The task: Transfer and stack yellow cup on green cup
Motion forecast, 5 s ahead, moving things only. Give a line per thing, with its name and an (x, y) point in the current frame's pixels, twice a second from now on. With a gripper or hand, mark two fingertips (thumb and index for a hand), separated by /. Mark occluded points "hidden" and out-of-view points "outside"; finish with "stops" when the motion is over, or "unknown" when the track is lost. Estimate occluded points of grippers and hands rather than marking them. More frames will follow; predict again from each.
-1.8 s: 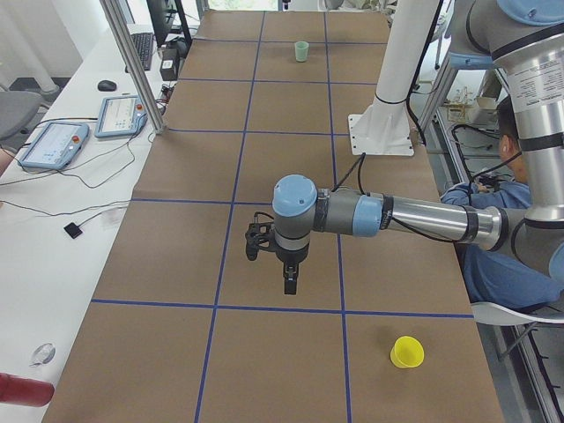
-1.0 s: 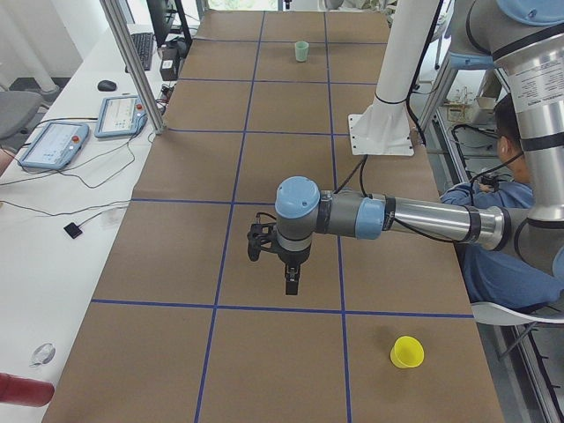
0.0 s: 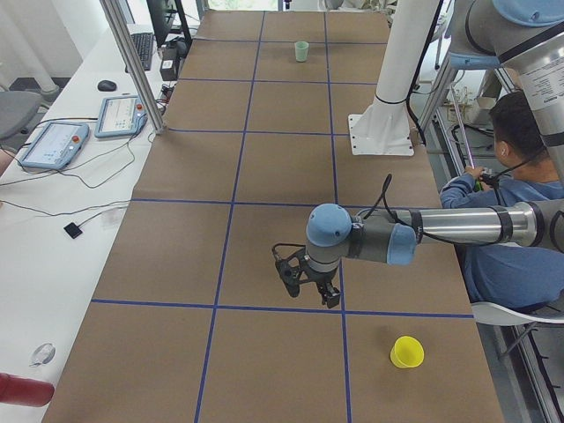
hand on the left: (481, 173)/(485, 168) (481, 174)/(481, 169) (481, 176)/(477, 170) (480, 177)/(474, 171) (479, 177)/(473, 171) (478, 177)/(472, 170) (478, 176)/(471, 170) outside outside outside outside
robot's left gripper: (323, 300)/(308, 271) (376, 334)/(352, 309) (382, 337)/(352, 317) (341, 335)/(312, 316) (333, 347)/(303, 333) (352, 342)/(321, 341) (378, 337)/(348, 345) (399, 321)/(373, 333) (408, 328)/(383, 340) (415, 347)/(389, 358) (417, 359)/(394, 368)

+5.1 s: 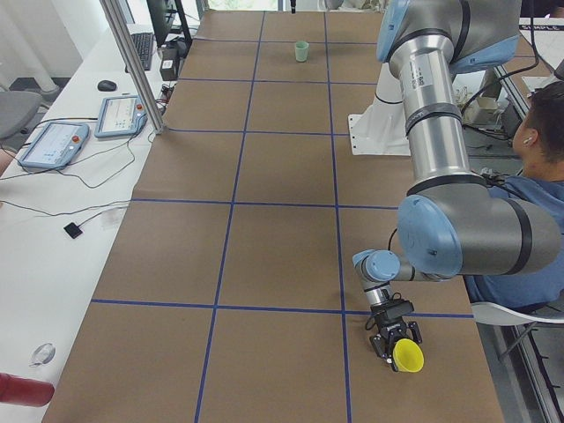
yellow cup: (407, 355) (412, 386) (415, 417) (378, 406) (341, 396) (324, 389) (299, 366) (247, 314) (211, 241) (213, 170) (233, 134)
hand on the left: outside outside outside outside outside outside outside outside (486, 169)/(489, 163) (486, 165)/(482, 159) (485, 177)/(481, 173)
robot's left gripper: (417, 361)/(395, 370) (429, 390)/(407, 398) outside outside (342, 412)/(320, 395) (347, 421)/(323, 406) (303, 390)/(281, 378) (248, 340)/(235, 326) (203, 241)/(203, 227) (214, 176)/(219, 164) (232, 138)/(240, 128)
robot's right gripper: (294, 17)/(294, 10) (297, 16)/(297, 9) (297, 16)/(297, 9) (295, 14)/(294, 7) (293, 15)/(293, 8) (292, 16)/(292, 10) (291, 18)/(291, 12) (288, 18)/(288, 12) (281, 22)/(280, 15) (274, 26)/(271, 20) (266, 38)/(262, 32)

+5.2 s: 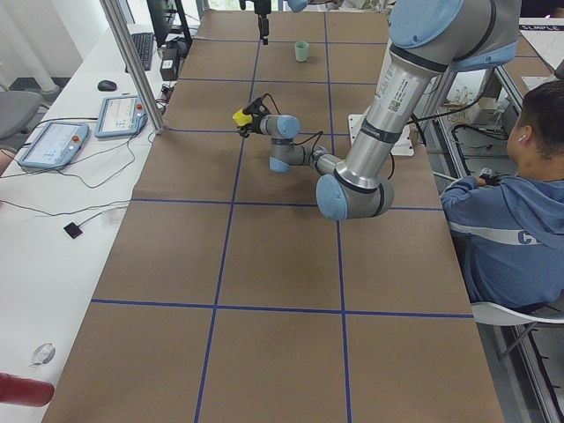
yellow cup: (242, 118) (251, 110) (261, 101) (270, 93) (271, 92) (273, 91) (280, 86) stops
hand on the left: (484, 182)/(480, 179) outside outside outside outside (464, 173)/(457, 168) outside outside outside outside outside
robot's left gripper: (238, 130)/(248, 120) (253, 110)/(264, 102) (264, 108)/(275, 99) (264, 101)/(276, 94) (264, 99)/(276, 93) (270, 96)/(282, 90) (279, 88)/(292, 83) stops
robot's right gripper: (266, 46)/(263, 41) (270, 61)/(270, 58) (270, 67)/(272, 64) (272, 73)/(273, 70) (274, 80)/(275, 76) (274, 82)/(275, 78) (274, 82)/(276, 78) (275, 74)/(277, 71) (278, 76)/(280, 73) (282, 80)/(283, 77) (285, 81)/(285, 79)

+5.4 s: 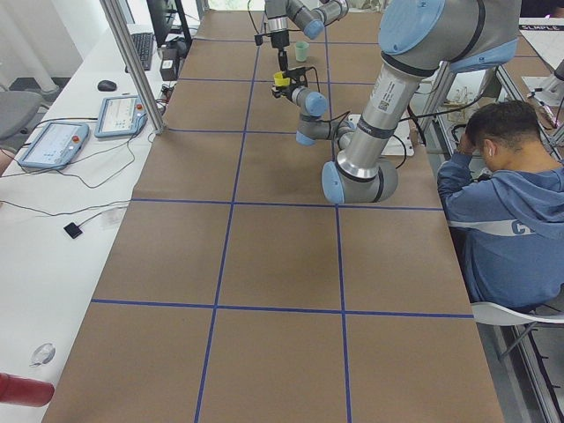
yellow cup: (282, 81) (283, 81) (283, 80) (284, 79) (281, 72) (270, 57) (279, 43) (289, 30) (295, 29) (299, 35) (301, 36)
robot's left gripper: (275, 87)/(288, 84) (276, 86)/(289, 82) (276, 88)/(289, 84) (277, 88)/(290, 84) (280, 87)/(298, 82) (277, 86)/(295, 81) (258, 94)/(273, 87) (224, 126)/(236, 118) (208, 156)/(219, 144) stops
robot's right gripper: (285, 82)/(286, 79) (285, 81)/(286, 80) (284, 81)/(285, 80) (284, 80)/(284, 80) (281, 74)/(281, 74) (271, 56)/(271, 56) (278, 34)/(278, 34) (293, 23)/(293, 23) (296, 25)/(296, 25) (300, 32)/(300, 32) (303, 34)/(303, 34)

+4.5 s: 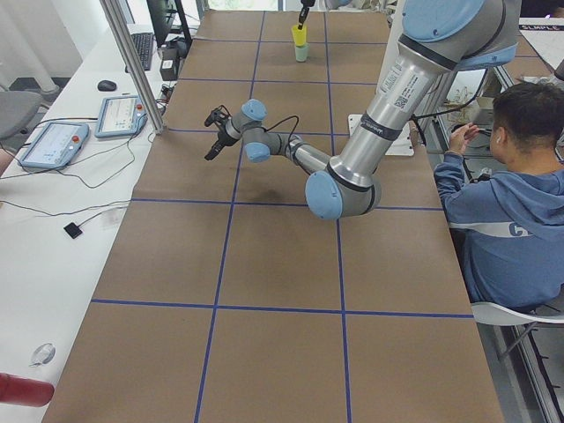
yellow cup: (300, 35) (301, 36) (302, 37) (302, 39) (301, 41) (301, 47) stops
hand on the left: (471, 135)/(477, 127) (469, 140)/(474, 132) (468, 144)/(472, 136) outside outside outside outside (460, 169)/(456, 162) outside outside outside
robot's left gripper: (207, 159)/(217, 146) (208, 156)/(217, 143) (208, 155)/(217, 142) (208, 153)/(218, 139) (208, 151)/(218, 137) (207, 164)/(216, 150) (196, 208)/(205, 191) (181, 242)/(194, 220) (190, 278)/(200, 248) (201, 311)/(211, 279) (227, 290)/(231, 258)
robot's right gripper: (300, 32)/(300, 32) (303, 34)/(303, 34) (303, 34)/(303, 33) (302, 34)/(302, 34) (301, 36)/(302, 34) (298, 36)/(301, 31) (286, 37)/(289, 32) (274, 32)/(276, 24) (273, 20)/(273, 11) stops

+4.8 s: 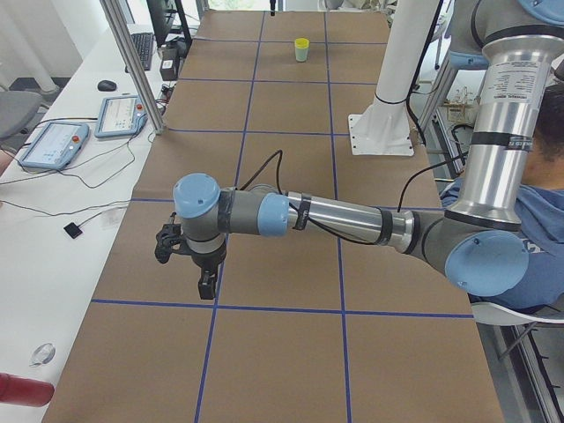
hand on the left: outside (469, 161)/(479, 157) (469, 162)/(476, 157) (470, 164)/(470, 157) (470, 164)/(467, 156) (468, 164)/(466, 156) (466, 163)/(465, 156) (470, 168)/(470, 161) (473, 173)/(474, 166) (474, 175)/(472, 167) (472, 177)/(469, 170)
robot's left gripper: (214, 294)/(220, 262) (240, 294)/(243, 263) (258, 303)/(260, 271) (263, 303)/(264, 271) (262, 304)/(263, 272) (259, 302)/(261, 270) stops

